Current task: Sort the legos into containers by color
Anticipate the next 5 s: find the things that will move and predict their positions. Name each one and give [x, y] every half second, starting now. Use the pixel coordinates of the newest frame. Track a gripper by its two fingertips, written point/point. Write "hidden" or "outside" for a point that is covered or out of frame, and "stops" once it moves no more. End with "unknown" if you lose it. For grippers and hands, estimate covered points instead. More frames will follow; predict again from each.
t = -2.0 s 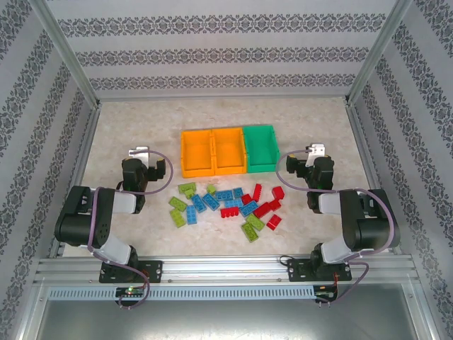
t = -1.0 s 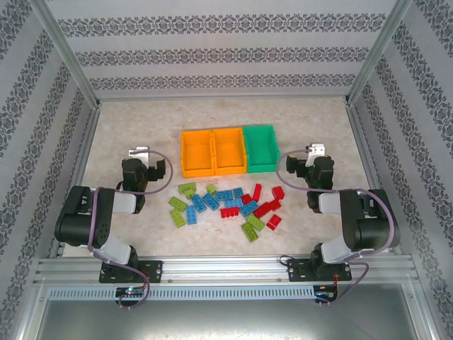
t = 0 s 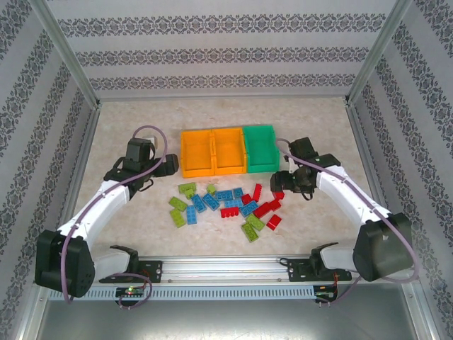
red square brick: [278, 193] [278, 193] [280, 193] [273, 154] [265, 147] [266, 153] hidden hidden hidden [266, 153] [266, 153]
red long brick: [257, 192] [257, 192] [257, 192] [257, 192] [257, 192] [257, 192] [257, 192] [256, 192] [260, 176] [253, 141] [256, 142]
robot's left gripper: [149, 163]/[173, 161] [152, 165]/[176, 162] [152, 162]/[176, 159] [182, 156]/[206, 160] [229, 168]/[246, 177] [251, 180]/[266, 191] [252, 188]/[264, 196] [254, 190]/[262, 195] [259, 181]/[263, 184] [252, 131]/[256, 132] [253, 138]/[260, 138]
robot's right gripper: [276, 187]/[296, 188] [272, 194]/[289, 193] [277, 192]/[284, 191] [270, 148]/[277, 150] [261, 144]/[271, 147] [268, 142]/[285, 148] [291, 171]/[307, 180] [296, 190]/[310, 201] [291, 199]/[306, 210] [276, 212]/[291, 222] [265, 211]/[281, 220]

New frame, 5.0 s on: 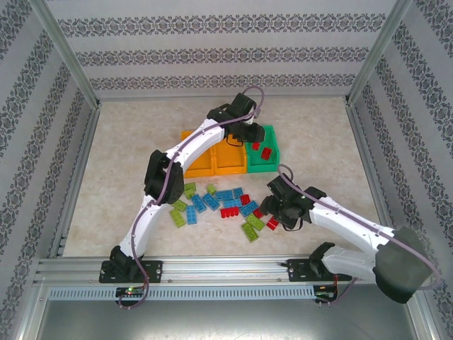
red square brick: [274, 222] [273, 222] [271, 199] [269, 167] [266, 146] [259, 148] [253, 152] stops
green square brick: [211, 189] [211, 189] [211, 189] [211, 189] [211, 189] [211, 189] [211, 189] [211, 189] [211, 189] [207, 182] [203, 173]
robot's left gripper: [253, 138]/[260, 138] [250, 139]/[263, 139] [246, 137]/[260, 139] [230, 143]/[247, 146] [215, 163]/[233, 166] [203, 174]/[222, 175] [201, 183]/[218, 180] [205, 188]/[219, 184] [207, 192]/[217, 189] [210, 188]/[215, 186] [206, 165]/[212, 164]
robot's right gripper: [265, 211]/[281, 220] [266, 217]/[281, 225] [273, 219]/[280, 223] [276, 186]/[283, 190] [265, 144]/[271, 148] [261, 142]/[269, 147] [257, 142]/[269, 149] [262, 142]/[274, 150] [267, 145]/[280, 153] [269, 153]/[283, 160] [260, 177]/[275, 179]

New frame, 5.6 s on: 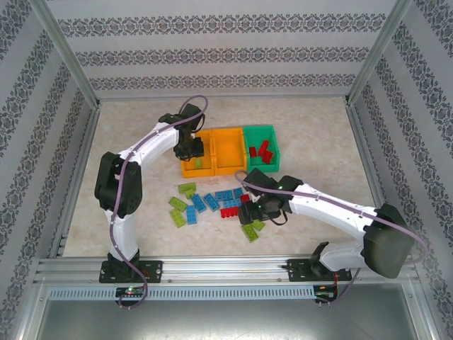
green long brick: [250, 232] [250, 232] [248, 231] [231, 206] [209, 165] [201, 148] stops
robot's left gripper: [190, 157]/[198, 156] [187, 155]/[202, 153] [178, 155]/[195, 152] [173, 159]/[190, 156] [164, 180]/[182, 176] [175, 188]/[192, 183] [182, 193]/[197, 188] [184, 195]/[197, 191] [188, 193]/[196, 191] [188, 190]/[194, 188] [188, 189]/[194, 187]
robot's right gripper: [245, 218]/[261, 215] [244, 233]/[259, 229] [245, 234]/[253, 231] [226, 204]/[232, 202] [199, 152]/[204, 152] [198, 142]/[207, 145] [201, 144]/[214, 148] [243, 155]/[259, 158] [272, 186]/[289, 190] [274, 201]/[289, 210] [272, 201]/[284, 211]

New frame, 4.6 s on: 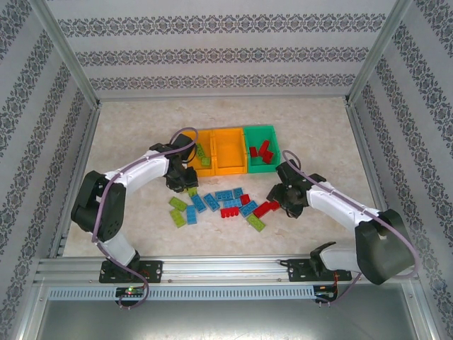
red square brick: [275, 205] [275, 206] [276, 200] [274, 183] [264, 146] [255, 140] [259, 142] stops
green square brick: [192, 191] [192, 191] [192, 191] [192, 191] [192, 191] [192, 191] [192, 191] hidden hidden hidden [202, 158]
robot's left gripper: [187, 189]/[194, 187] [188, 189]/[193, 187] [189, 181]/[195, 179] [183, 182]/[198, 178] [185, 190]/[201, 186] [186, 194]/[201, 190] [190, 196]/[198, 194] [192, 179]/[199, 178] [195, 150]/[202, 148] [195, 152]/[206, 149] [187, 156]/[205, 151]
robot's right gripper: [273, 200]/[288, 210] [273, 203]/[283, 212] [276, 207]/[281, 211] [274, 183]/[279, 187] [265, 143]/[271, 147] [260, 138]/[272, 146] [268, 150]/[282, 158] [259, 188]/[280, 191] [247, 212]/[268, 211] [247, 223]/[266, 219] [248, 225]/[262, 220]

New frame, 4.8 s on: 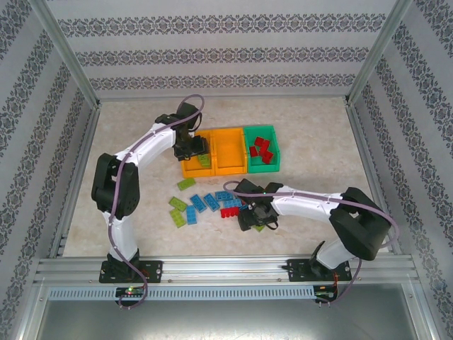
green long brick: [256, 222] [251, 221] [240, 210] [220, 182] [200, 155] [194, 149] stops
robot's left gripper: [190, 157]/[204, 154] [184, 154]/[204, 149] [176, 159]/[196, 155] [167, 172]/[188, 167] [172, 183]/[193, 176] [177, 188]/[198, 179] [179, 186]/[200, 178] [178, 181]/[200, 174] [178, 182]/[200, 175] [178, 182]/[199, 175] [175, 186]/[197, 178]
robot's right gripper: [246, 225]/[263, 219] [249, 225]/[256, 222] [227, 199]/[234, 197] [200, 146]/[206, 147] [197, 140]/[205, 143] [199, 137]/[214, 142] [236, 154]/[254, 156] [251, 198]/[273, 197] [250, 210]/[272, 207] [254, 213]/[270, 209] [260, 185]/[276, 185]

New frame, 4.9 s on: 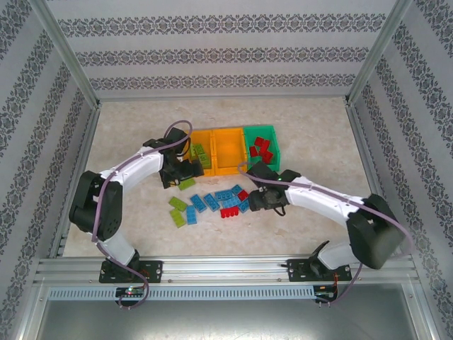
blue long brick: [198, 203] [198, 203] [198, 203] [198, 203] hidden hidden hidden hidden hidden hidden [230, 164]
robot's left gripper: [177, 184]/[199, 176] [177, 189]/[199, 183] [185, 198]/[208, 193] [185, 198]/[207, 200] [191, 192]/[204, 207] [194, 196]/[204, 213] [194, 198]/[201, 209] [196, 200]/[200, 205] [209, 169]/[213, 173] [229, 144]/[235, 148] [224, 145]/[236, 152]
robot's right gripper: [256, 204]/[272, 201] [258, 150]/[273, 152] [257, 146]/[276, 150] [258, 149]/[278, 153] [262, 156]/[283, 161] [264, 156]/[285, 161] [265, 157]/[286, 162] [267, 158]/[288, 163] [267, 160]/[288, 165] [254, 194]/[272, 195] [241, 193]/[256, 192]

